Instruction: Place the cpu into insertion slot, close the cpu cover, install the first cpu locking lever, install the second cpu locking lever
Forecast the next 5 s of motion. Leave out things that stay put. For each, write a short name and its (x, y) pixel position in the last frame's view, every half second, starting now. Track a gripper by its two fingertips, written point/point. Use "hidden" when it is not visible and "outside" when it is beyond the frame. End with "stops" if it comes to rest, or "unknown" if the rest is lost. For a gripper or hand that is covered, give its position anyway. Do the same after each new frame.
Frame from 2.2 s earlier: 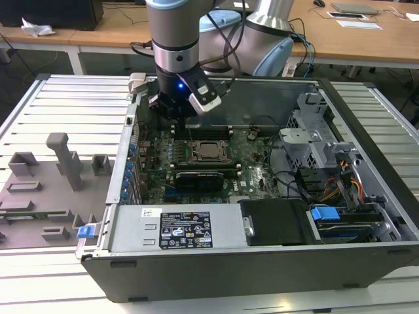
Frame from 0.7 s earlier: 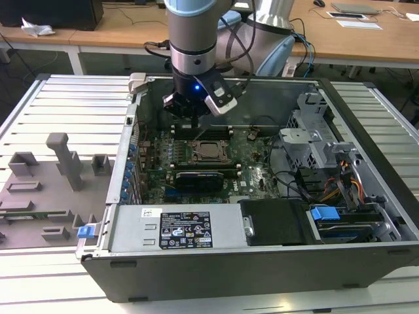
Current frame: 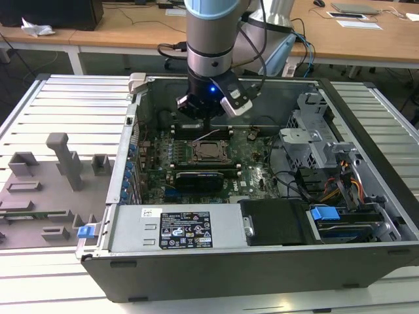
gripper: (207, 127)/(206, 127) (208, 127)/(208, 127) (212, 128)/(212, 128) (212, 132)/(212, 132) (213, 132)/(212, 133) (212, 131)/(212, 132) (212, 132)/(212, 132) (213, 133)/(212, 133) (214, 134)/(214, 134) (215, 136)/(215, 137) (215, 137)/(215, 137)

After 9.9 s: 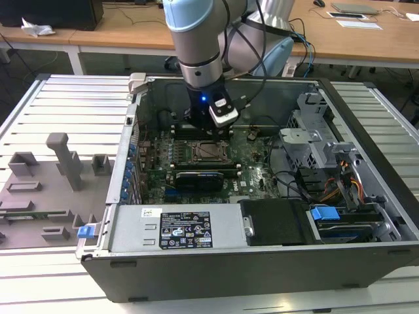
gripper: (218, 140)/(218, 140) (219, 138)/(219, 138) (219, 138)/(219, 138) (213, 139)/(212, 139) (212, 141)/(212, 141) (212, 145)/(212, 145) stops

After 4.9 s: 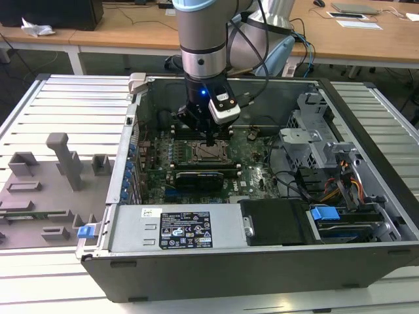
gripper: (211, 144)/(211, 144) (211, 145)/(211, 145) (211, 146)/(211, 146) (212, 148)/(211, 148) (212, 149)/(212, 149) (212, 152)/(212, 152) (208, 153)/(207, 153) (202, 156)/(202, 156) (200, 157)/(199, 157) (198, 159)/(197, 159) (196, 160)/(196, 160)

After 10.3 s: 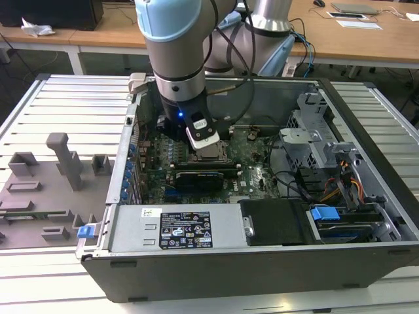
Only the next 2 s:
gripper: (195, 151)/(194, 151) (199, 153)/(199, 153) (207, 155)/(206, 155) (213, 156)/(213, 156) (219, 155)/(219, 155)

